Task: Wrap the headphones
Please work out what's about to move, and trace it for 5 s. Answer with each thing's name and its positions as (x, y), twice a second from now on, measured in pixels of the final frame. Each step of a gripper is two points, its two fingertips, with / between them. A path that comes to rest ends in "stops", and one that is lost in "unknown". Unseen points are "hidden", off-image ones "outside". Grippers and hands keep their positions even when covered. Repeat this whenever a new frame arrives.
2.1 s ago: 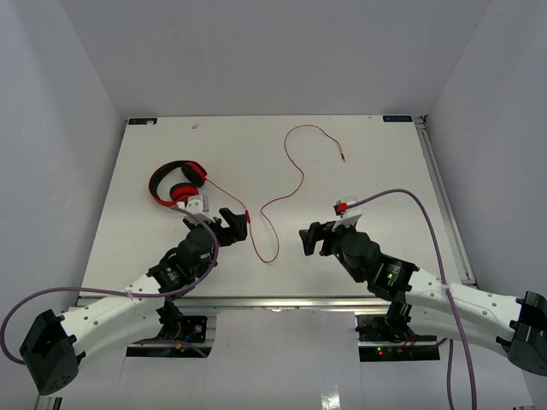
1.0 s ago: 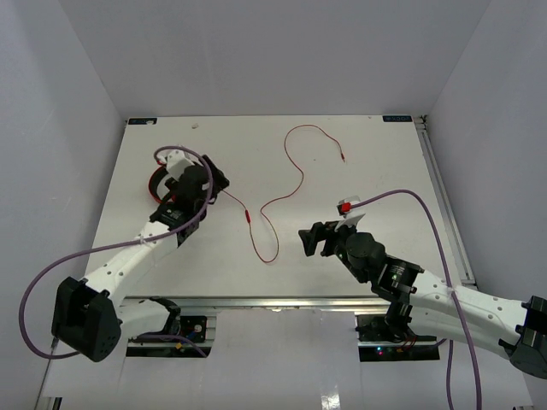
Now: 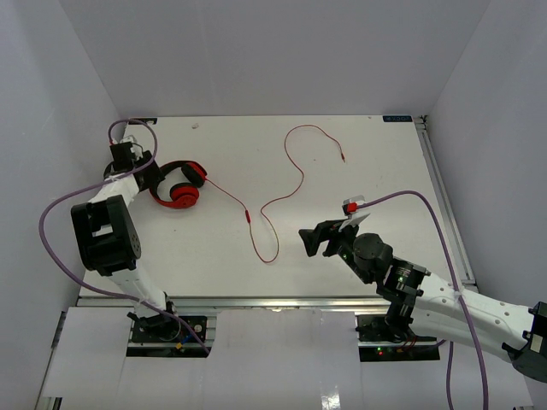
red and black headphones: (179, 183) (180, 183) (183, 184) (199, 176) (226, 165) (229, 189) (229, 202) (231, 201) (234, 206) (236, 210) (238, 213)
thin red audio cable: (277, 193) (277, 193) (278, 193) (281, 191) (288, 189) (290, 191) (290, 194) (288, 198) stops
robot's left gripper: (145, 185)/(161, 177) (150, 191)/(165, 184) (156, 191)/(161, 189) (173, 178)/(175, 177) (189, 158)/(190, 158) (207, 185)/(208, 185) (204, 197)/(206, 197) (209, 213)/(210, 212) (214, 213)/(216, 213) stops
robot's right gripper: (300, 230)/(324, 222) (300, 230)/(324, 222) (301, 229)/(326, 221) (300, 230)/(324, 221) (295, 244)/(316, 226) (288, 263)/(300, 237) (295, 228)/(317, 209) (260, 185)/(288, 167) (247, 200)/(269, 178) (241, 202)/(261, 180) (231, 194)/(254, 172)

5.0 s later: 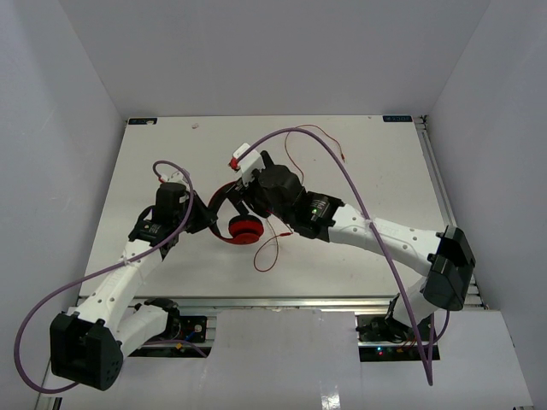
red and black headphones: (238, 213) (239, 215) (239, 217) (251, 228) (255, 235) (256, 233) (256, 232) (260, 229) (255, 206) (240, 201) (233, 202)
thin red audio cable: (290, 201) (290, 201) (290, 201) (292, 203) (293, 203) (293, 203) (293, 203) (293, 203) (294, 199) (297, 194) (297, 188)
robot's left gripper: (215, 217)/(216, 216) (215, 218)/(216, 217) (216, 220)/(218, 219) (219, 211)/(229, 210) (228, 220)/(240, 220) (228, 224)/(238, 224) (230, 227)/(236, 228) (233, 229)/(235, 229) (221, 206)/(222, 206) (203, 200)/(204, 200) (205, 199)/(207, 199)
robot's right gripper: (231, 194)/(254, 172) (244, 201)/(266, 180) (256, 197)/(265, 189) (265, 211)/(273, 202) (267, 213)/(275, 204) (270, 211)/(278, 202) (270, 211)/(278, 202) (267, 213)/(279, 201) (276, 202)/(297, 180) (294, 233)/(309, 203) (280, 251)/(291, 222)

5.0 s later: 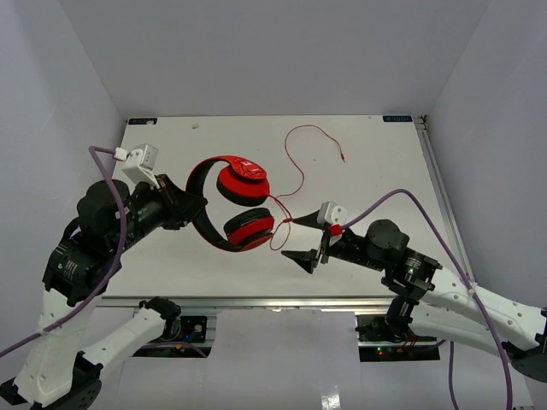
red and black headphones: (233, 202) (231, 209) (232, 216) (232, 223) (237, 247) (244, 263) (251, 264) (258, 260) (265, 245) (268, 250) (290, 264)
thin red audio cable: (297, 188) (296, 187) (295, 190) (294, 191) (295, 198) (298, 202) (298, 195) (297, 188) (297, 183) (297, 184) (306, 179)
robot's left gripper: (205, 198)/(207, 198) (208, 203)/(209, 203) (216, 209)/(217, 209) (218, 213)/(219, 213) (226, 222)/(227, 222) (248, 247)/(248, 247) (257, 258)/(257, 259) (262, 240)/(262, 241) (263, 226)/(264, 227) (269, 236)/(269, 237) (268, 255)/(269, 255)
robot's right gripper: (281, 250)/(292, 221) (276, 258)/(285, 229) (270, 257)/(279, 229) (257, 259)/(262, 233) (258, 244)/(258, 244) (263, 218)/(263, 218) (273, 177)/(273, 177) (265, 184)/(265, 184) (261, 191)/(261, 191) (260, 196)/(260, 196) (278, 152)/(278, 152)

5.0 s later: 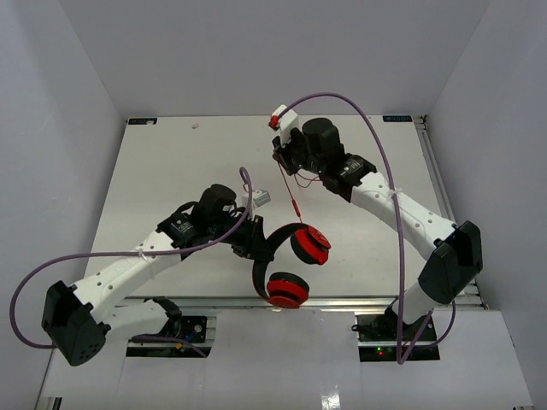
red and black headphones: (291, 265) (276, 252) (274, 235) (281, 212) (279, 202) (273, 205) (273, 205) (274, 203) (273, 203) (266, 199) (254, 185)
thin red audio cable: (306, 179) (310, 188) (309, 201) (301, 204) (297, 205) (297, 207) (295, 207) (291, 207) (290, 207) (289, 207) (290, 202)
robot's left gripper: (273, 258)/(274, 259) (243, 245)/(244, 245) (238, 234)/(240, 235) (249, 223)/(251, 223) (251, 215)/(252, 215) (244, 217)/(245, 216) (245, 217)/(247, 217) (248, 217)/(249, 216) (249, 217)/(251, 217) (249, 218)/(250, 217) (221, 197)/(223, 197)
robot's right gripper: (274, 155)/(274, 155) (295, 169)/(295, 169) (287, 223)/(287, 223) (266, 245)/(266, 245) (268, 250)/(268, 250) (275, 248)/(275, 247) (274, 249)/(275, 248) (265, 254)/(269, 250) (255, 254)/(262, 243) (248, 237)/(248, 236) (283, 250)/(283, 250)

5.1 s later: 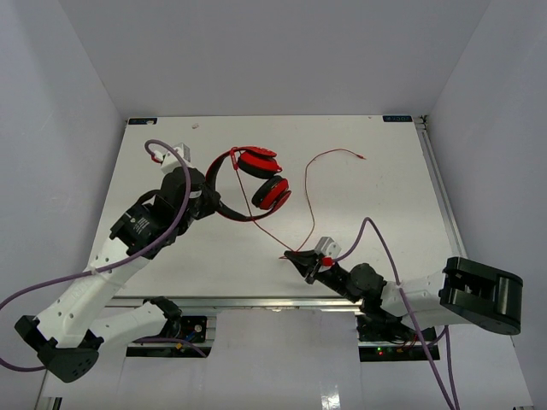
red and black headphones: (252, 183) (254, 192) (267, 218) (274, 231) (275, 231) (275, 242) (269, 236) (261, 224) (261, 222) (259, 217) (259, 211)
thin red audio cable: (291, 201) (295, 203) (301, 211) (305, 217) (307, 218) (306, 221) (302, 220) (295, 220) (293, 219) (290, 214) (288, 210)
robot's left gripper: (216, 195)/(217, 194) (219, 196)/(221, 195) (236, 221)/(237, 221) (244, 224)/(245, 225) (250, 223)/(252, 224) (248, 234)/(249, 235) (234, 217)/(236, 218) (220, 208)/(222, 208) (221, 209)/(223, 209) (220, 210)/(222, 210) (220, 205)/(222, 205)
robot's right gripper: (284, 252)/(284, 252) (288, 247)/(288, 247) (297, 227)/(297, 227) (291, 208)/(291, 208) (295, 200)/(296, 199) (298, 190)/(299, 189) (295, 189)/(295, 188) (279, 212)/(280, 212) (271, 215)/(272, 215) (266, 216)/(267, 215) (262, 220)/(262, 219)

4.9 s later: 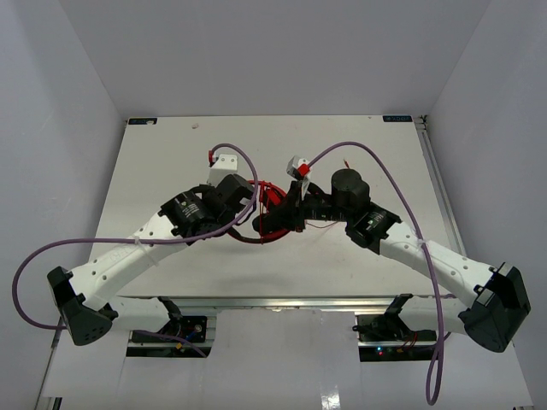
red and black headphones: (259, 212) (261, 207) (261, 205) (265, 206) (263, 205) (262, 191) (255, 183) (252, 184) (252, 200) (239, 201) (228, 196)
thin red audio cable: (288, 210) (287, 207) (286, 207) (285, 207) (288, 209) (282, 205) (273, 204) (275, 208) (271, 219) (263, 222) (257, 220)
robot's left gripper: (220, 207)/(222, 208) (219, 204)/(221, 204) (224, 204)/(226, 204) (226, 205)/(228, 205) (222, 204)/(224, 204) (224, 196)/(226, 196) (218, 196)/(219, 195) (218, 197)/(220, 196) (216, 202)/(218, 201) (205, 208)/(207, 208) (208, 207)/(210, 207)
robot's right gripper: (263, 219)/(263, 218) (264, 222)/(264, 222) (253, 217)/(253, 216) (243, 214)/(243, 214) (263, 224)/(263, 224) (259, 239)/(260, 238) (260, 236)/(261, 234) (262, 244)/(263, 242) (270, 237)/(270, 237) (284, 226)/(284, 226) (285, 225)/(285, 225)

